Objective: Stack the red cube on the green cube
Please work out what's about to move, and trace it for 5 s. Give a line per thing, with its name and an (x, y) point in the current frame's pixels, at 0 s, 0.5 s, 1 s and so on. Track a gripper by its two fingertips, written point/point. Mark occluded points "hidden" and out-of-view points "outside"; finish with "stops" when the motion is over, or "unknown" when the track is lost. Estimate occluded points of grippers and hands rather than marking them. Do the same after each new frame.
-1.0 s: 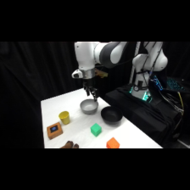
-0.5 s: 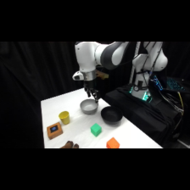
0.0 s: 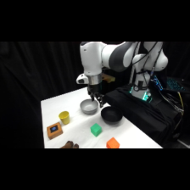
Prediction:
red cube: (113, 144) (113, 144) (113, 144) (113, 144) (113, 144) (113, 144) (113, 144) (112, 144) (112, 144) (112, 143) (114, 139)
gripper: (93, 100)/(101, 106) (100, 107)/(109, 115) (107, 115)/(118, 125) (111, 122)/(123, 134) (110, 130)/(122, 143) (107, 134)/(117, 148) (107, 136)/(116, 150) (106, 137)/(115, 150) (107, 138)/(115, 150) (108, 140)/(113, 147) (112, 135)/(117, 142)

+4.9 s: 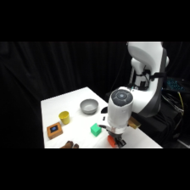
red cube: (114, 141) (115, 134) (110, 130) (101, 122) (96, 120) (96, 120) (96, 123) (96, 123) (96, 124) stops
gripper: (111, 137)/(116, 144) (112, 131)/(117, 137) (108, 127)/(113, 133) (98, 120)/(103, 126) (95, 118)/(98, 123) (94, 119)/(97, 124) (94, 121)/(98, 126) (95, 122)/(98, 127) (94, 122)/(98, 128) (93, 120)/(99, 130) (93, 118)/(100, 128)

